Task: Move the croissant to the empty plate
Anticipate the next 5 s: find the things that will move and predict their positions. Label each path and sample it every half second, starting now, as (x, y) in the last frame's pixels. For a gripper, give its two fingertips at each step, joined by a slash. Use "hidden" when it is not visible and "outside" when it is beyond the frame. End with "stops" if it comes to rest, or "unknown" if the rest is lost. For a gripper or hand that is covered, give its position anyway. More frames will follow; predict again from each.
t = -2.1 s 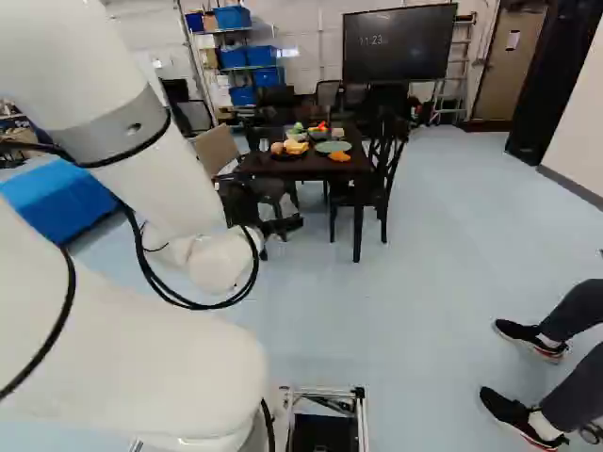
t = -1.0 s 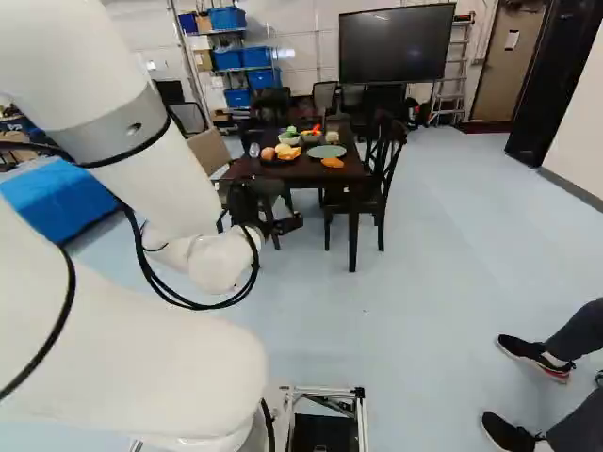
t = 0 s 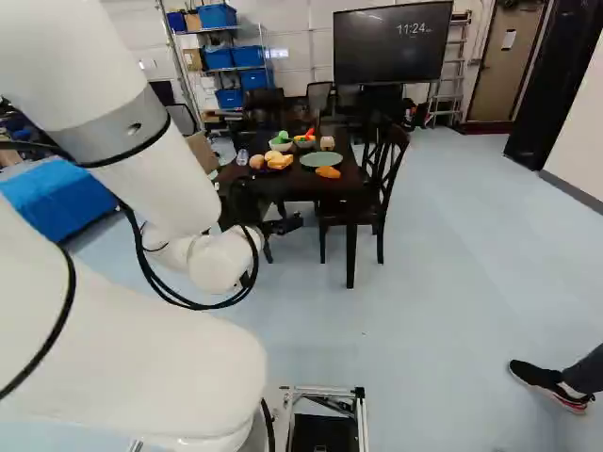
golden croissant: (328, 172) (326, 178) (324, 184) (321, 188) (316, 193) (310, 198) (305, 203) (300, 208) stops
black gripper with red fingertips: (252, 217)/(301, 217) (252, 217)/(301, 217) (252, 217)/(301, 217) (252, 217)/(301, 217) (252, 217)/(301, 217) (252, 217)/(301, 217) (252, 217)/(301, 217) (252, 217)/(301, 217) (252, 217)/(301, 217) (254, 210)/(303, 210) (257, 202)/(305, 202)

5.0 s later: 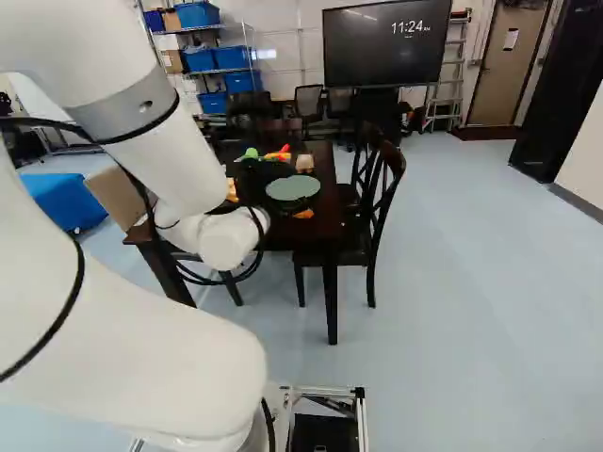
black gripper with red fingertips: (257, 202)/(305, 202) (261, 189)/(308, 189) (263, 182)/(310, 182) (264, 179)/(311, 179) (264, 180)/(311, 179) (266, 184)/(313, 181) (269, 188)/(315, 185) (277, 187)/(319, 186) (279, 190)/(320, 188) stops

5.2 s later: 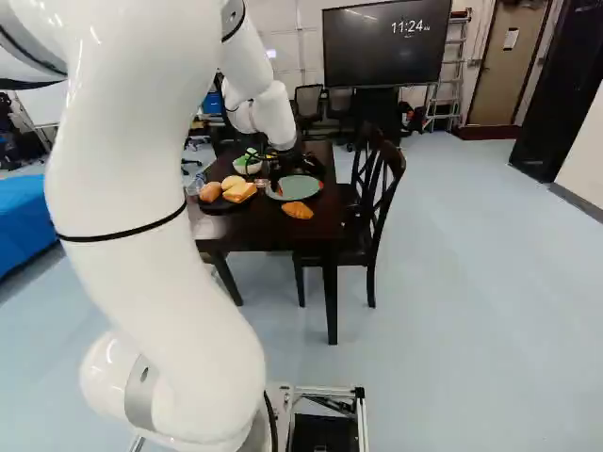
black gripper with red fingertips: (280, 194)/(321, 187) (280, 198)/(320, 183) (283, 201)/(317, 180) (285, 202)/(315, 177) (285, 202)/(315, 177) (284, 203)/(315, 177) (283, 203)/(314, 178) (281, 203)/(312, 179) (278, 205)/(310, 182) (277, 211)/(310, 189) (279, 213)/(311, 193)

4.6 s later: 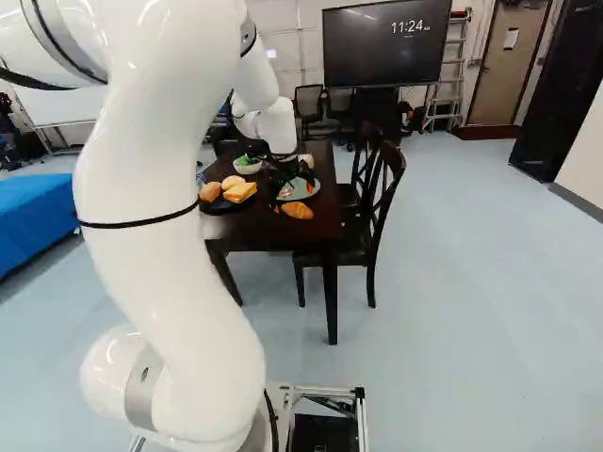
golden croissant: (298, 210) (298, 210) (298, 210) (298, 210) (298, 210) (299, 210) (300, 210) (300, 210) (300, 210) (300, 205) (299, 197)
black gripper with red fingertips: (277, 212)/(310, 191) (279, 213)/(312, 193) (281, 214)/(313, 196) (283, 216)/(315, 198) (283, 216)/(314, 199) (287, 215)/(311, 202) (289, 214)/(309, 204) (290, 213)/(307, 205) (290, 213)/(307, 205) (289, 208)/(307, 200) (288, 199)/(306, 191)

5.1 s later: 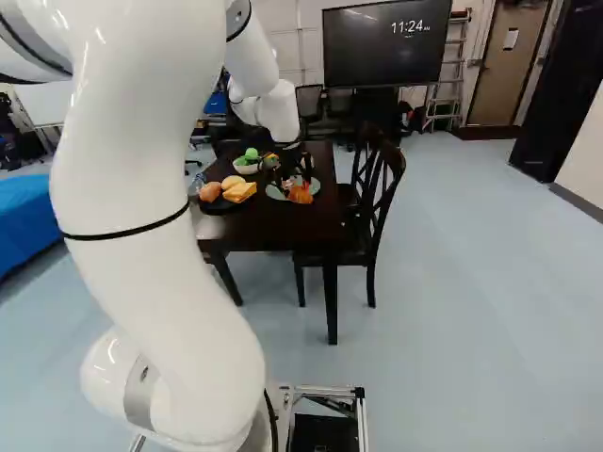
golden croissant: (299, 195) (300, 185) (300, 178) (297, 175) (295, 180) (293, 188) stops
black gripper with red fingertips: (287, 197)/(306, 189) (287, 186)/(306, 179) (288, 180)/(306, 173) (287, 177)/(304, 170) (285, 181)/(304, 172) (283, 186)/(304, 175) (280, 186)/(306, 170) (277, 183)/(307, 164) (274, 178)/(304, 158) (272, 180)/(302, 160) (269, 186)/(301, 164)

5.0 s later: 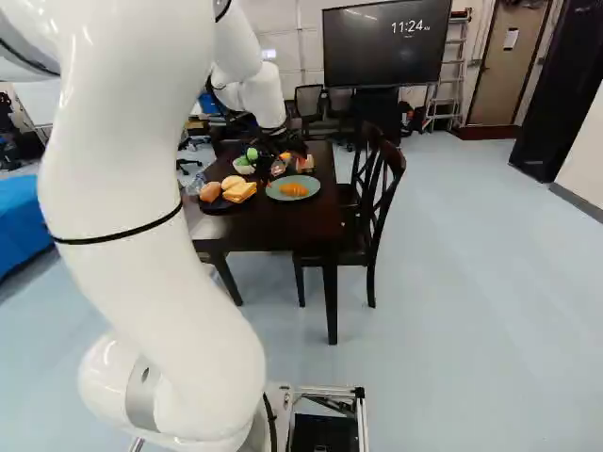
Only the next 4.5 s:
black gripper with red fingertips: (269, 186)/(301, 164) (265, 195)/(300, 170) (261, 202)/(298, 176) (260, 205)/(298, 179) (260, 206)/(299, 180) (261, 210)/(301, 184) (262, 213)/(302, 188) (264, 214)/(305, 192) (258, 211)/(305, 196) (255, 210)/(303, 203)

